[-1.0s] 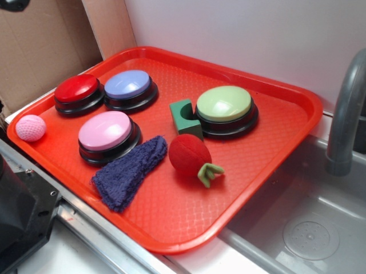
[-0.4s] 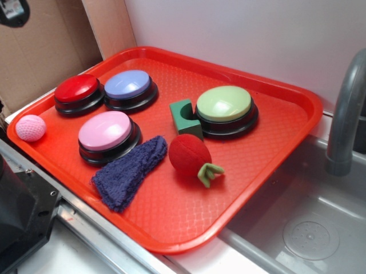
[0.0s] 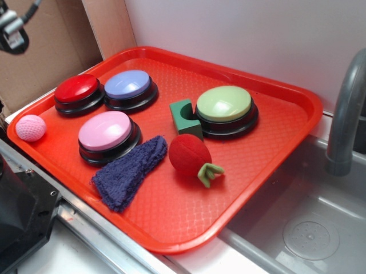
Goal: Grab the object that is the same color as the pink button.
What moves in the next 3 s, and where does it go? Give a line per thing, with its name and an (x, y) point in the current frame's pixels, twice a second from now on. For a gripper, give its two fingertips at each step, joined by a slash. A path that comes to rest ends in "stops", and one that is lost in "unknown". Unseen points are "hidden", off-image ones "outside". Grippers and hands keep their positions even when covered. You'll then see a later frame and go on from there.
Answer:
pink golf ball: (31, 128) (31, 128) (31, 128) (31, 128) (29, 126) (27, 113) (30, 86)
robot's right gripper: outside/(23, 50) (9, 74)/(30, 88) (24, 101)/(42, 119) (23, 117)/(37, 137) (27, 124)/(38, 138) (22, 117)/(36, 124) (39, 64)/(58, 67)

